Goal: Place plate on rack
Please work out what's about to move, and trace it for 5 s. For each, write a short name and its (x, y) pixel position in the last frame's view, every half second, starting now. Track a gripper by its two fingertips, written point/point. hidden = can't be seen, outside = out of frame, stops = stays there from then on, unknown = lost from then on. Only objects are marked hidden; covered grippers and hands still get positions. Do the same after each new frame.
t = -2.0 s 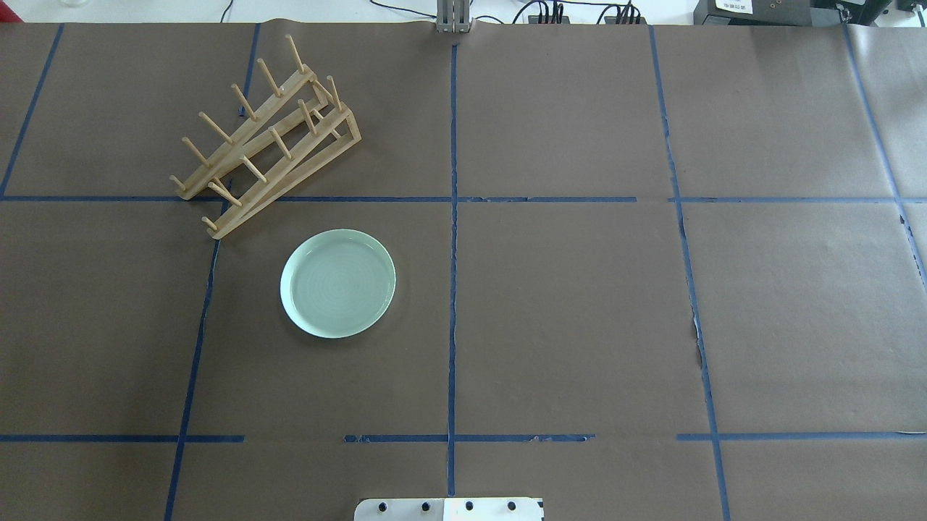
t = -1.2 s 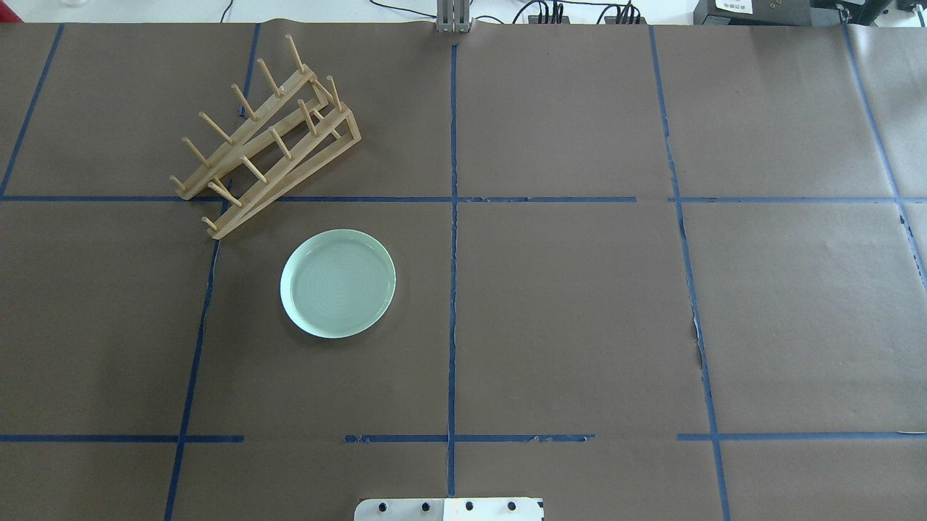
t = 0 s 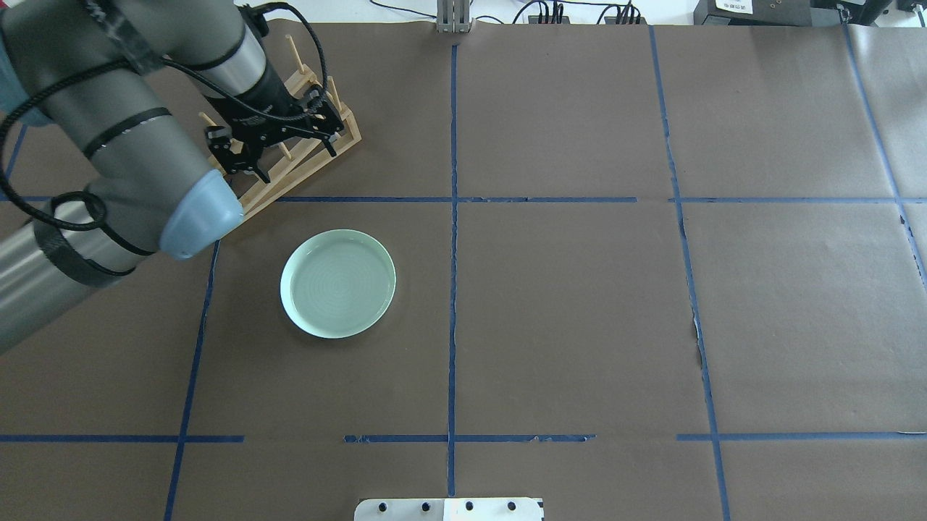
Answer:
pale green plate: (338, 284) (338, 284) (338, 284) (338, 284) (338, 284) (340, 277) (349, 258) (366, 191) (360, 114) (327, 64) (295, 15)
robot's left gripper: (268, 178)/(329, 155) (353, 233)/(406, 213) (368, 265)/(417, 249) (377, 269)/(403, 261) (379, 269)/(399, 263) (391, 264)/(392, 263) (396, 240)/(397, 240) (414, 154)/(415, 153) (382, 40)/(383, 39) outside outside

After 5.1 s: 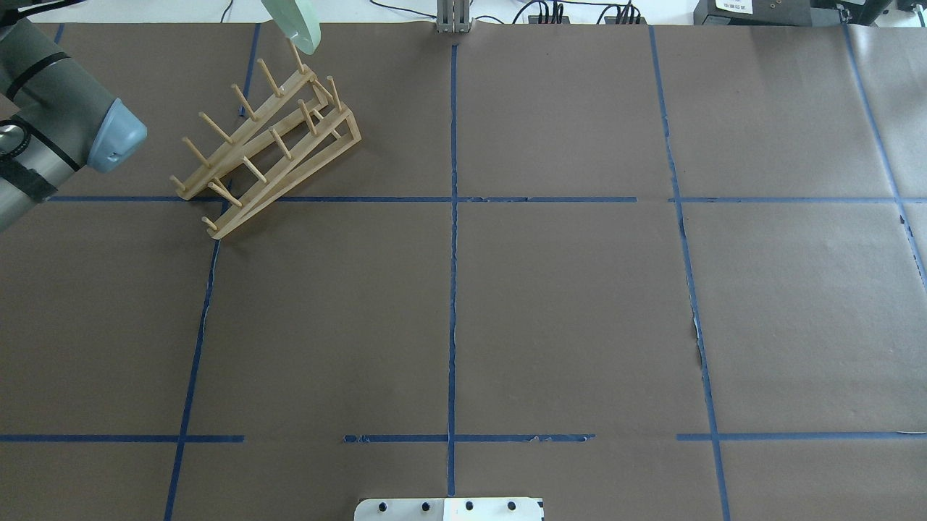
pale green plate: (285, 0) (286, 13) (287, 27) (290, 47) (292, 66) (296, 71) stops
robot's left gripper: outside outside outside outside (273, 18)/(273, 13) (252, 52)/(262, 2) (172, 83)/(200, 42) (53, 133)/(98, 119) outside outside outside

